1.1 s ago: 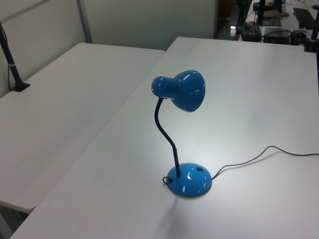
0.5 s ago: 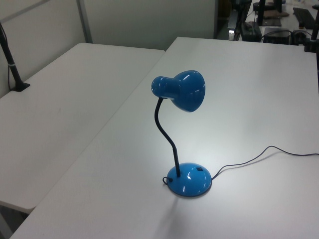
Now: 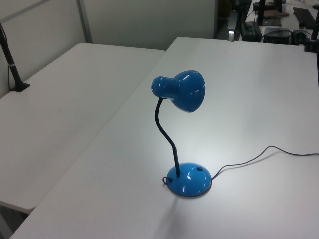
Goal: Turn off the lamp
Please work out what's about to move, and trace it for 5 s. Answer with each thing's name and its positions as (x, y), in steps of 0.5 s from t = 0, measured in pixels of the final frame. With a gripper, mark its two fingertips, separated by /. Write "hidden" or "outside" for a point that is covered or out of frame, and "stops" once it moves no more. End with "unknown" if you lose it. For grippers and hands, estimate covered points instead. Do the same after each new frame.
gripper: (237, 33)/(231, 41) (238, 34)/(232, 42) (241, 37)/(237, 45) (243, 58)/(244, 69) (237, 92)/(235, 96) (222, 125)/(222, 125) (211, 156)/(211, 156) (204, 162)/(203, 162) (200, 164)/(199, 164) (201, 168)/(201, 168) (201, 168)/(201, 168)

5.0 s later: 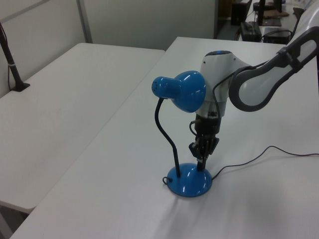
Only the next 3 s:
gripper: (201, 168)/(201, 168) (208, 165)/(207, 165) (215, 137)/(215, 138) (238, 81)/(235, 84) (245, 39)/(240, 47) (246, 29)/(241, 37) (246, 25)/(240, 32)

